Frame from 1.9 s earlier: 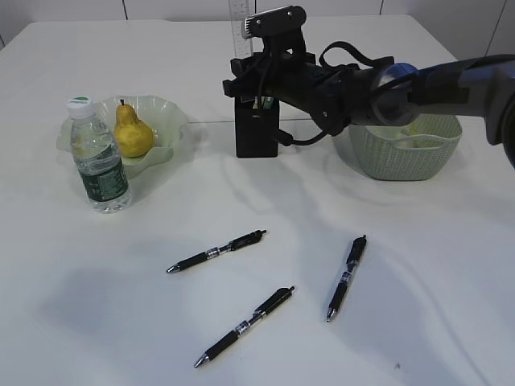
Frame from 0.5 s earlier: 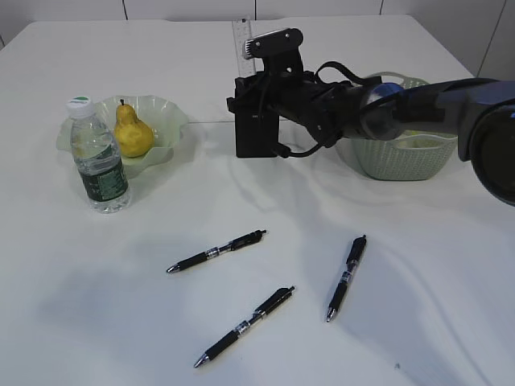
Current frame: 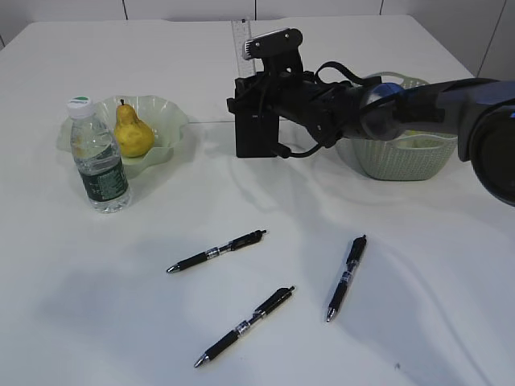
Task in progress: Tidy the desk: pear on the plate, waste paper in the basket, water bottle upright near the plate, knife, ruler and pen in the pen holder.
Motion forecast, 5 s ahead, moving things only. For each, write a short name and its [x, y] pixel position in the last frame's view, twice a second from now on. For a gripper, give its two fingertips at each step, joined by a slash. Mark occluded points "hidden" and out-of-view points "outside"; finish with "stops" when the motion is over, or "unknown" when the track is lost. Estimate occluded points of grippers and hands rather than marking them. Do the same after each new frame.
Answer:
clear plastic ruler: [246, 66] [246, 68] [246, 89] [245, 109] stops
robot's right gripper: [242, 85]/[257, 80] [243, 88]/[259, 82] [244, 91]/[262, 86] [247, 94]/[265, 89] [250, 92]/[268, 87] [266, 91]/[285, 88] [283, 71]/[305, 70] [306, 102]/[330, 101] [294, 86]/[320, 86] [310, 14]/[338, 17] [338, 49]/[367, 50]

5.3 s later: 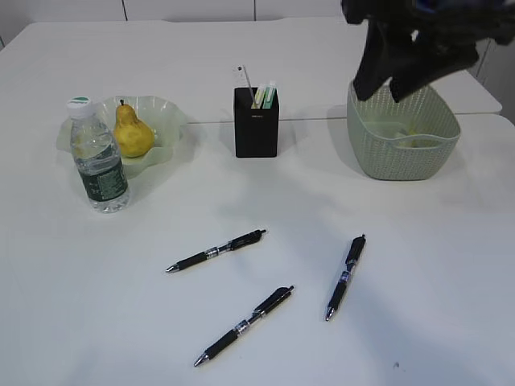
robot's right gripper: [363, 95]/[394, 98] [395, 197]/[430, 203] [380, 209]/[414, 220] [353, 223]/[395, 238] [343, 238]/[381, 253] [336, 251]/[372, 266] [332, 249]/[366, 262] [335, 256]/[370, 268] [337, 260]/[373, 272] [337, 262]/[372, 274] [339, 268]/[375, 279]

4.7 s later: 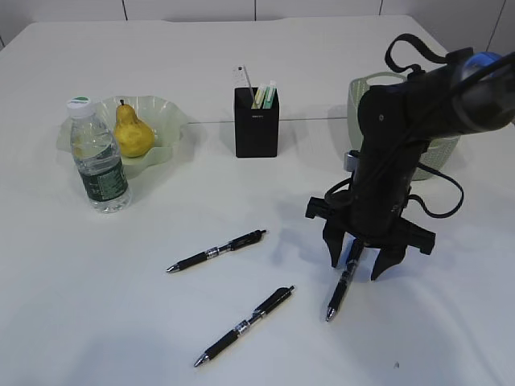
black retractable pen: [346, 277] [346, 277] [346, 277] [346, 279] [355, 283] [360, 285] [362, 287] [330, 223] [301, 171] [295, 159] [295, 159]
robot's right gripper: [337, 264]/[373, 276] [340, 268]/[375, 279] [342, 272]/[378, 283] [344, 276]/[378, 286] [352, 280]/[370, 286] [358, 286]/[367, 289] [360, 291]/[368, 291] [328, 223]/[335, 223] [293, 172]/[300, 172] [292, 166]/[298, 166] [292, 166]/[298, 166]

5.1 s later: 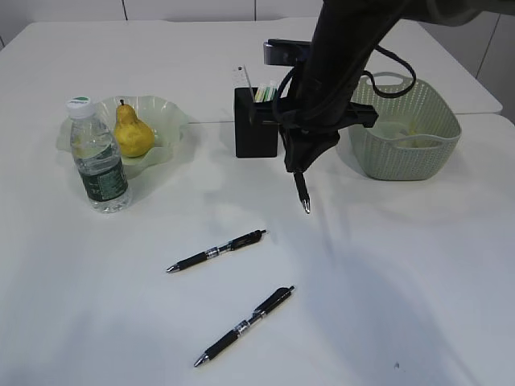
black retractable pen: [295, 159] [295, 159] [299, 154] [299, 140] [289, 103] [280, 66] [271, 41] [263, 27] [254, 46] [257, 60] [256, 64]
robot's right gripper: [292, 166]/[298, 166] [292, 166]/[298, 166] [292, 167]/[299, 167] [296, 150]/[303, 149] [295, 114]/[301, 113] [278, 73]/[284, 72] [272, 47]/[277, 46] [260, 33]/[266, 31] [253, 54]/[258, 53] [258, 66]/[263, 65] [257, 71]/[262, 69]

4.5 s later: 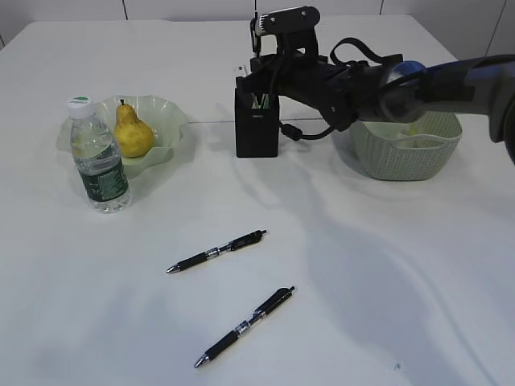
black retractable pen: [257, 60] [256, 65] [256, 69] [256, 73] [258, 101] [258, 109] stops
robot's right gripper: [258, 67]/[263, 65] [257, 71]/[262, 70] [257, 77]/[262, 75] [255, 77]/[264, 75] [254, 86]/[271, 83] [276, 64]/[294, 61] [341, 52]/[365, 48] [342, 25]/[368, 24] [435, 41]/[466, 33] [479, 134]/[511, 124] [507, 202]/outside

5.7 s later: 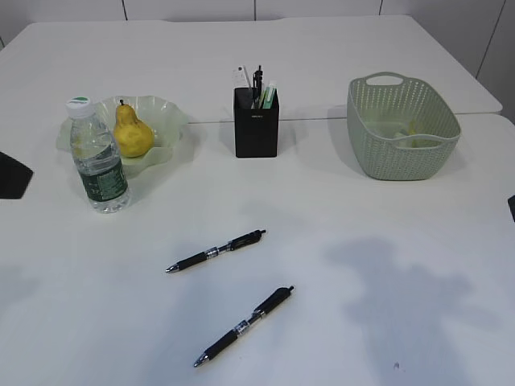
black retractable pen: [216, 251] [216, 251] [216, 251] [216, 251] [216, 251] [216, 251] [216, 251] [216, 251] [218, 254] [237, 229] [267, 130]
robot's left gripper: outside/[20, 186] [77, 147]/[98, 158] [149, 164]/[163, 180] [199, 204]/[211, 220] [214, 228]/[226, 243] [214, 241]/[225, 257] [214, 244]/[225, 259] [214, 250]/[224, 264] [218, 253]/[221, 257] [238, 228]/[241, 231] [265, 130]/[268, 132]

